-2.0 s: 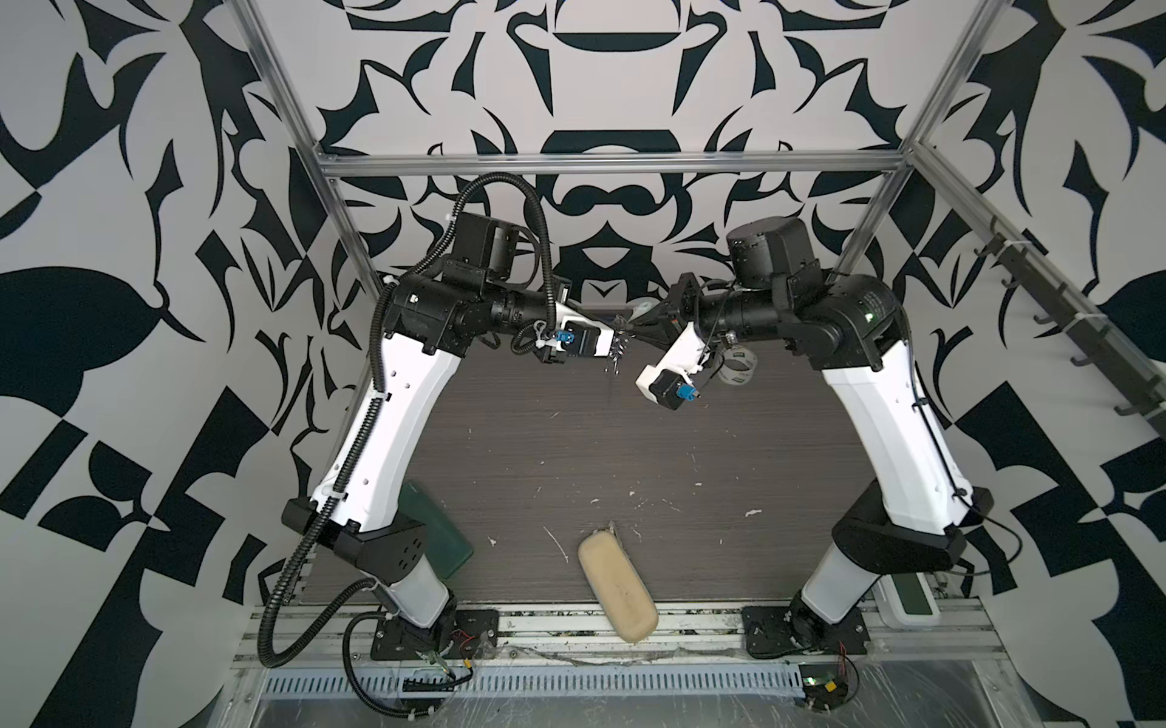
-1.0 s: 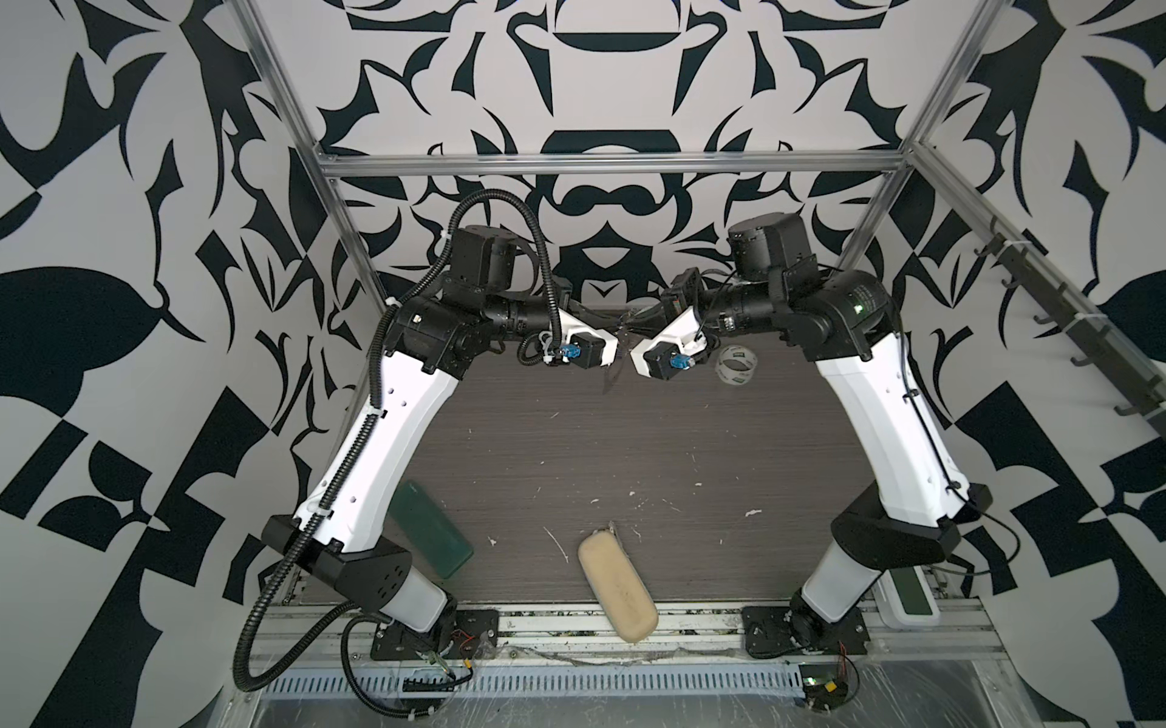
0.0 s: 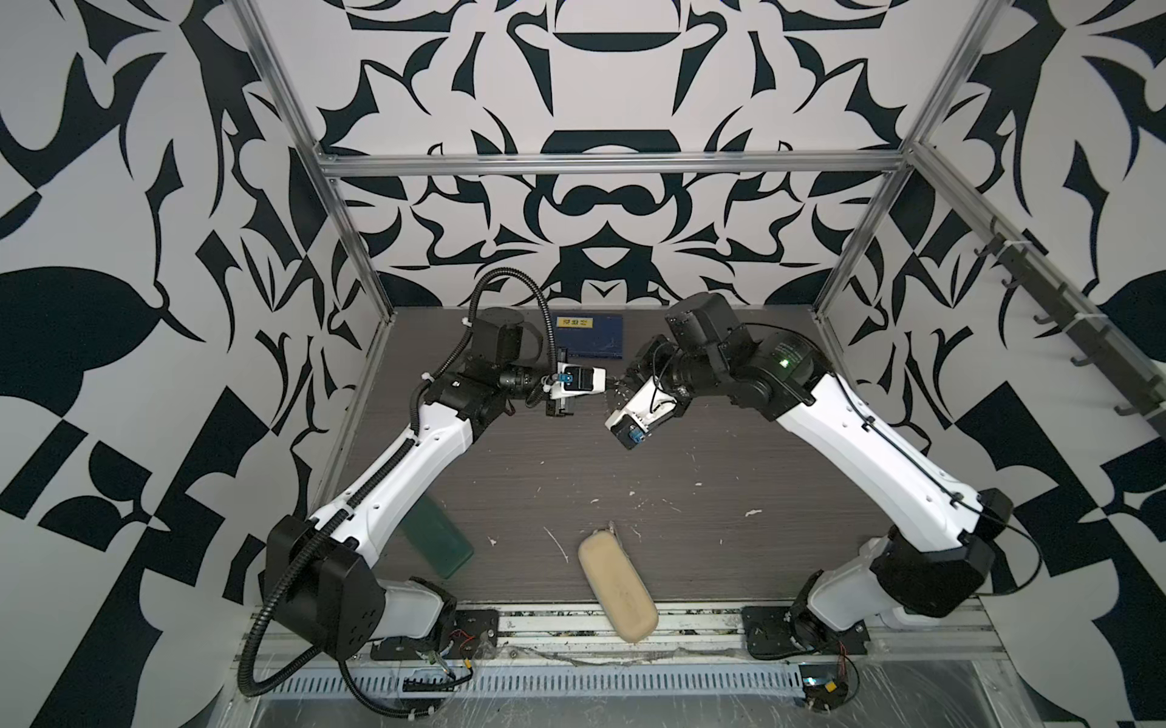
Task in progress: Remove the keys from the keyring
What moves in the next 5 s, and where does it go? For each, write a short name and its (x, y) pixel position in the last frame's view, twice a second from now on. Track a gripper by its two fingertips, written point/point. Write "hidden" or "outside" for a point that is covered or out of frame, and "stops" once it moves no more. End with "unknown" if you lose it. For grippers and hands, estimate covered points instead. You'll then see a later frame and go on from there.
large metal keyring with small rings: (621, 408) (620, 410) (617, 410) (616, 410) (625, 416) (630, 427) (612, 422) (609, 431) stops
robot's left gripper: (619, 386)/(619, 387) (617, 390)/(617, 391) (617, 383)/(617, 384) (618, 383)/(618, 384) (618, 377)/(618, 378) (619, 390)/(619, 390) (605, 388)/(605, 389) (603, 397)/(604, 397) stops
robot's right gripper: (621, 381)/(620, 379) (618, 384)/(617, 383) (618, 377)/(615, 374) (613, 374)/(606, 370) (606, 359)/(598, 351) (605, 358)/(586, 329) (640, 349)/(642, 304) (637, 400)/(639, 376) (623, 413)/(623, 400) (613, 407)/(613, 396) (613, 410)/(612, 397)

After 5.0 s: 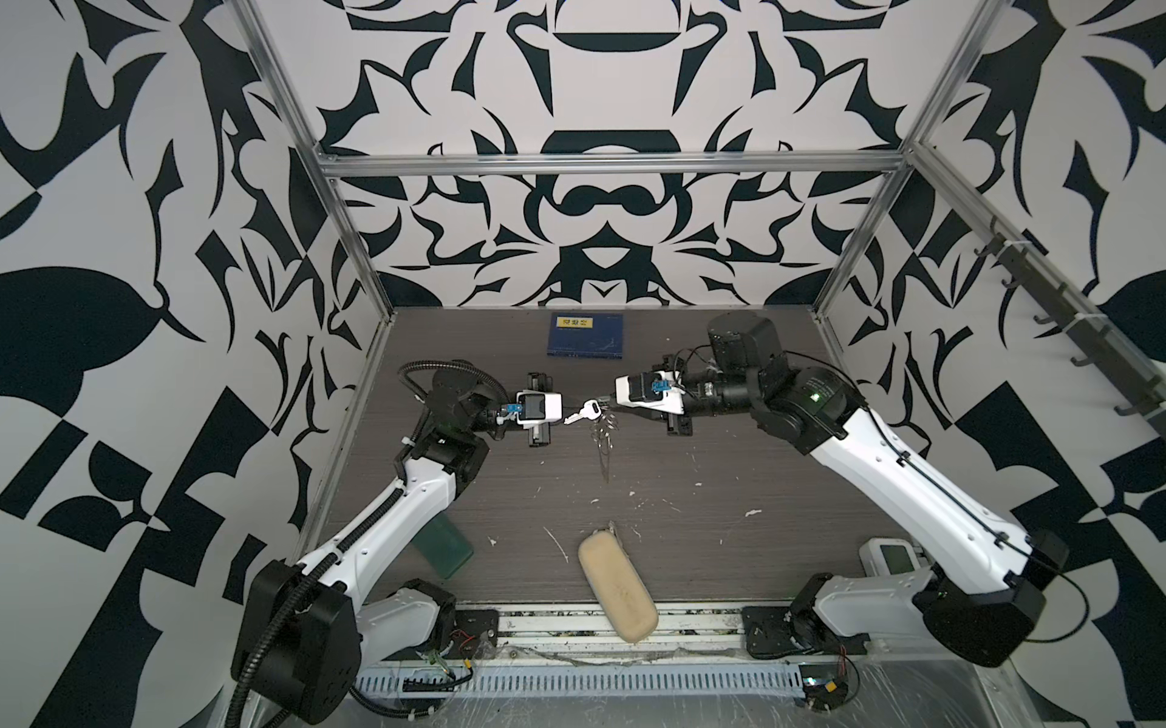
small key with pale head: (583, 413) (583, 413) (583, 411) (583, 411) (595, 419) (599, 423) (599, 424) (603, 430) stops
robot's left gripper: (602, 405)/(602, 406) (602, 405)/(602, 405) (602, 405)/(602, 405) (599, 402)/(599, 408) (578, 386)/(582, 411) (586, 394)/(587, 416) (595, 407)/(595, 428) (600, 398)/(600, 412) (605, 413)/(603, 431) (609, 418)/(609, 421) (602, 410)/(601, 422)
robot's right gripper: (613, 410)/(612, 397) (613, 412)/(613, 404) (609, 409)/(609, 403) (605, 408)/(605, 407) (609, 408)/(609, 407) (613, 412)/(613, 411) stops

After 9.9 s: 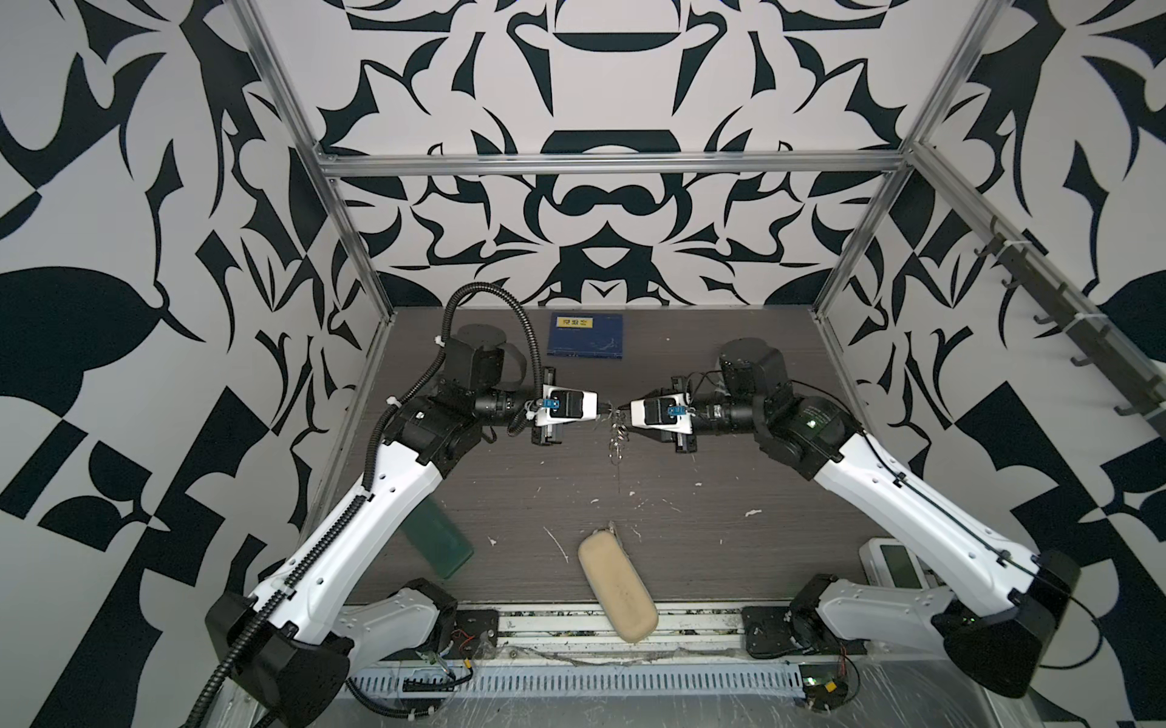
large metal keyring with small rings: (618, 446) (618, 446) (616, 446) (613, 443) (611, 437) (612, 419) (624, 414) (615, 415) (604, 420) stops
small key with pale head: (612, 419) (612, 419) (612, 417) (612, 415) (611, 409) (608, 389) (613, 380) (612, 384) (609, 390) stops
robot's left gripper: (609, 408)/(609, 408) (609, 408)/(609, 408) (610, 406)/(610, 407) (611, 404)/(611, 404) (609, 401)/(609, 401) (610, 386)/(610, 387) (608, 370)/(608, 371) (609, 378)/(609, 378) stops
robot's right gripper: (621, 427)/(620, 409) (635, 404)/(637, 383) (620, 414)/(620, 399) (620, 412)/(619, 407) (625, 406)/(625, 406) (629, 385)/(629, 384) (629, 374)/(629, 374) (634, 393)/(636, 379) (641, 377)/(642, 360) (621, 394)/(621, 383) (620, 391)/(620, 386)

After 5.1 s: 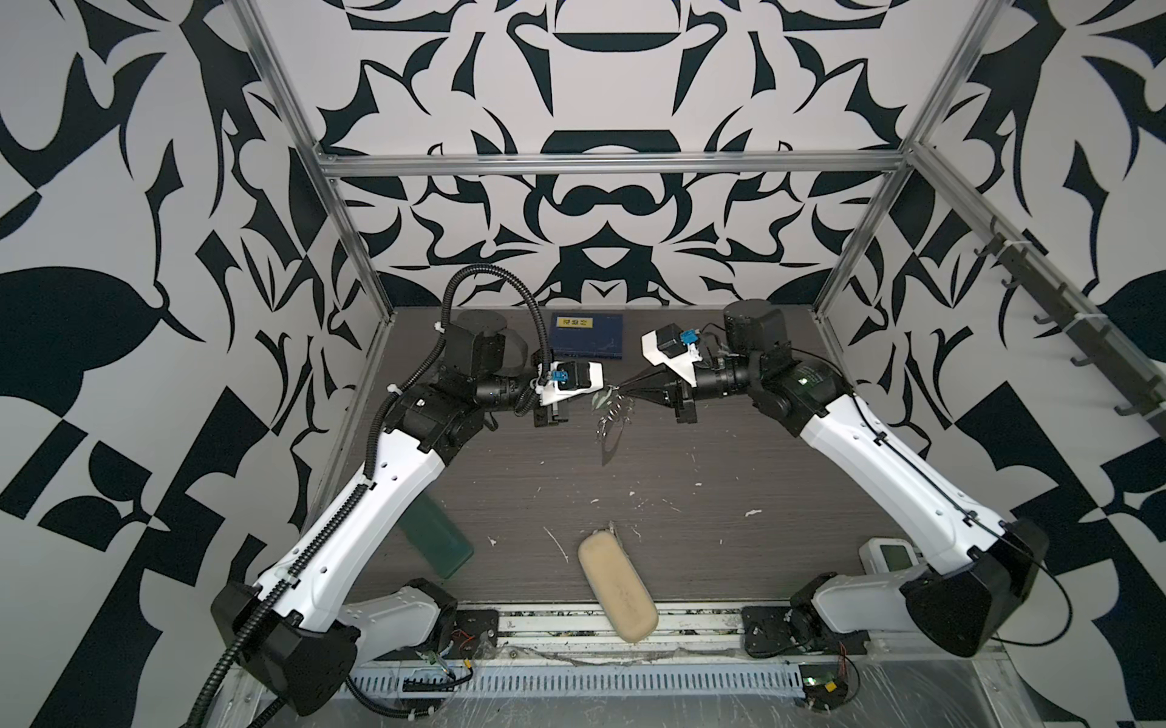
large metal keyring with small rings: (610, 424) (610, 413) (607, 387) (623, 363) (656, 393) (690, 423) (718, 457) (722, 470) (707, 473) (696, 469) (693, 467)
small key with pale head: (609, 393) (604, 383) (602, 370) (610, 380) hidden hidden hidden hidden (541, 459) stops
robot's left gripper: (607, 384)/(607, 385) (598, 377)/(598, 377) (597, 360)/(597, 360) (609, 373)/(609, 373) (581, 358)/(581, 358) (550, 407)/(550, 408) (534, 435)/(534, 435) (528, 451)/(533, 454) (517, 402)/(554, 424) (482, 388)/(528, 400) (437, 393)/(488, 394)
robot's right gripper: (620, 390)/(620, 389) (624, 374)/(624, 374) (618, 347)/(618, 347) (629, 312)/(629, 312) (660, 330)/(660, 330) (704, 393)/(704, 392) (742, 437)/(742, 437) (741, 452)/(741, 452) (717, 446)/(718, 446) (672, 435)/(680, 430) (719, 405)/(766, 397)

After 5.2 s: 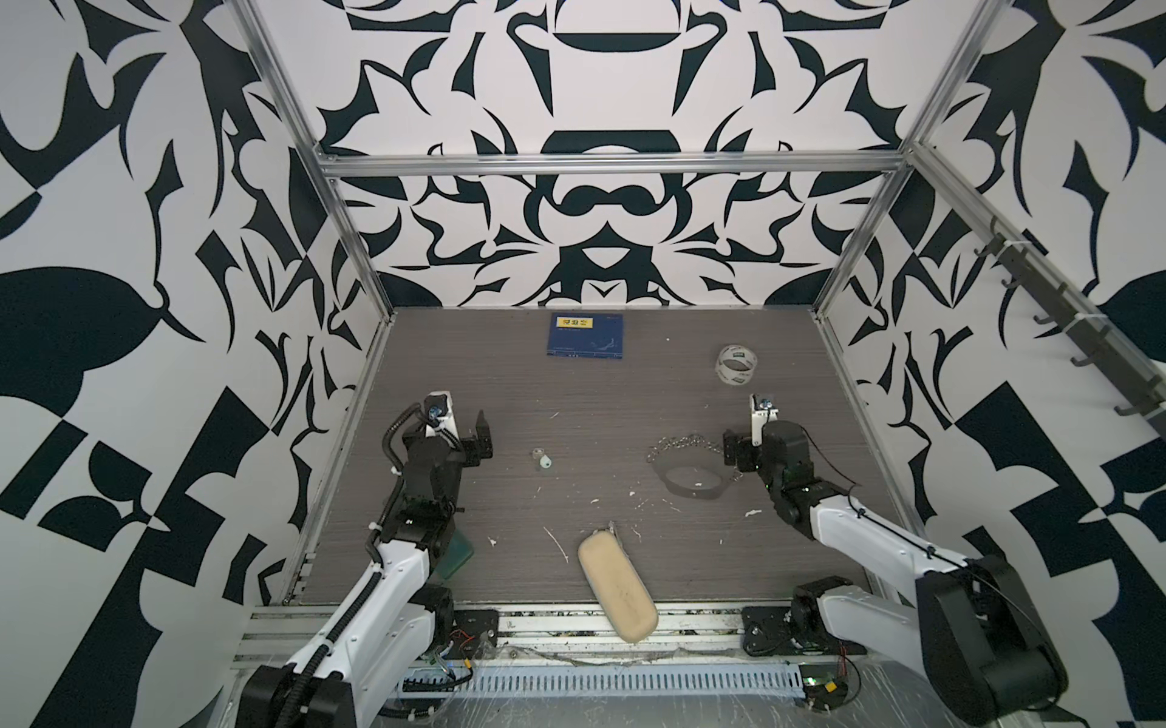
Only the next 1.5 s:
robot's left gripper: (427, 416)/(478, 412) (416, 426)/(466, 418) (428, 430)/(475, 426) (408, 413)/(454, 402)

